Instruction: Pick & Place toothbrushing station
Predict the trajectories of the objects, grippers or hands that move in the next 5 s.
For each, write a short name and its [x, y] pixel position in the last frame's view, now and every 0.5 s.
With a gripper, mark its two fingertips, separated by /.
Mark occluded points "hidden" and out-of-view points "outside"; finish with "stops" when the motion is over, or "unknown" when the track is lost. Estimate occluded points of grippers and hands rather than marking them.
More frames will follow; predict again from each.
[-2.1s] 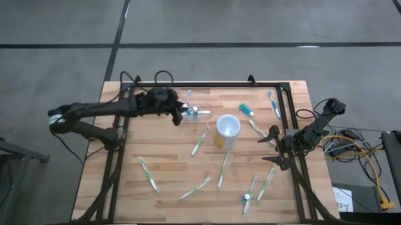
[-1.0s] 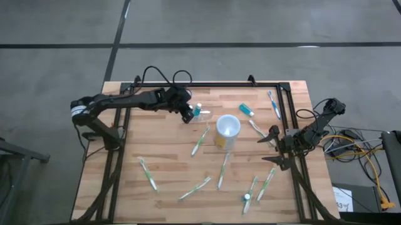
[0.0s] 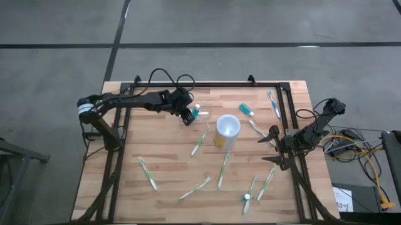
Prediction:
robot's left gripper: [189, 109]/[191, 112] [188, 108]/[192, 113] [188, 102]/[192, 107] [178, 101]/[183, 105] [175, 104]/[181, 109] [168, 104]/[175, 105] [171, 109]/[178, 110] [173, 113]/[180, 114] [174, 113]/[178, 114] [173, 114]/[176, 115] [170, 117]/[173, 117]

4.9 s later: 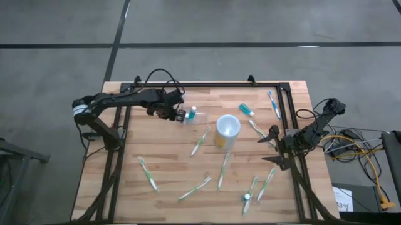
clear plastic toothbrush holder: [191, 117] [186, 122] [182, 127] [179, 128] stops
blue and white toothbrush: [183, 107] [179, 111] [177, 114] hidden hidden hidden [170, 116] stops
teal toothpaste tube: [186, 117] [182, 122] [177, 126] [174, 127] stops
teal toothpaste tube: [192, 114] [187, 120] [183, 124] [179, 124] [177, 126] stops
robot's left gripper: [171, 116]/[174, 117] [169, 117]/[171, 118] [163, 119]/[163, 119] [159, 119]/[160, 120] [158, 122]/[159, 122] [159, 123]/[160, 123] [158, 122]/[162, 123] [154, 116]/[159, 116] [141, 130]/[146, 129] [136, 145]/[142, 144] [136, 156]/[141, 154]

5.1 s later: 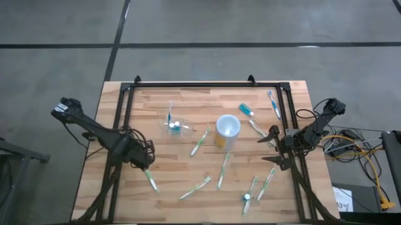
green and white toothbrush: [148, 174] [148, 174] [148, 174] [149, 176] [149, 177] [155, 170] [162, 158] [169, 140] [178, 129] [183, 123] [186, 121]
robot's left gripper: [136, 156]/[142, 155] [138, 162]/[143, 160] [139, 161]/[144, 160] [141, 163]/[146, 162] [147, 163]/[148, 163] [155, 154]/[156, 154] [164, 139]/[164, 140] [170, 124]/[171, 125] [177, 111]/[178, 111] [185, 104]/[186, 105] [187, 108]/[188, 109]

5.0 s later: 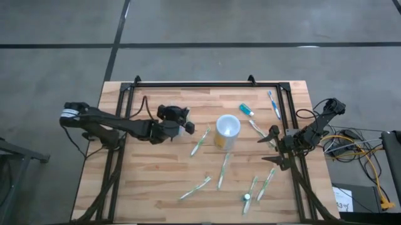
robot's left gripper: [187, 108]/[188, 109] [187, 113]/[188, 114] [187, 114]/[190, 116] [185, 110]/[189, 113] [189, 113]/[194, 118] [191, 132]/[195, 135] [189, 140]/[193, 143] [189, 141]/[194, 145] [188, 145]/[194, 149] [190, 151]/[196, 154] [190, 154]/[194, 156]

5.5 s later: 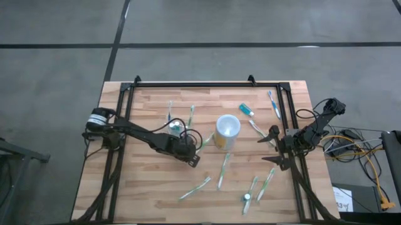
green and white toothbrush: [203, 145] [199, 151] [185, 153] [185, 153] [185, 153] [185, 153] [185, 153] [180, 161] [174, 168] [169, 174] [166, 172]
robot's left gripper: [191, 156]/[191, 156] [184, 163]/[184, 163] [165, 168]/[166, 168] [173, 165]/[173, 165] [176, 160]/[180, 162] [177, 161]/[181, 163] [175, 164]/[178, 167] [170, 173]/[170, 173] [158, 182]/[158, 182] [154, 186]/[155, 186] [154, 185]/[156, 187]

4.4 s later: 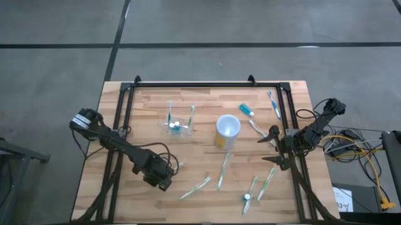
green and white toothbrush: [170, 174] [167, 172] [164, 172] [164, 172] [164, 173] [164, 173] [165, 170] [168, 167] stops
robot's left gripper: [154, 186]/[154, 186] [154, 185]/[156, 186] [159, 179]/[162, 180] [172, 153]/[175, 154] [174, 151]/[178, 151] [174, 153]/[178, 153] [175, 153]/[176, 153] [181, 144]/[181, 144] [181, 143]/[182, 143] [179, 149]/[184, 150] [180, 150]/[185, 152]

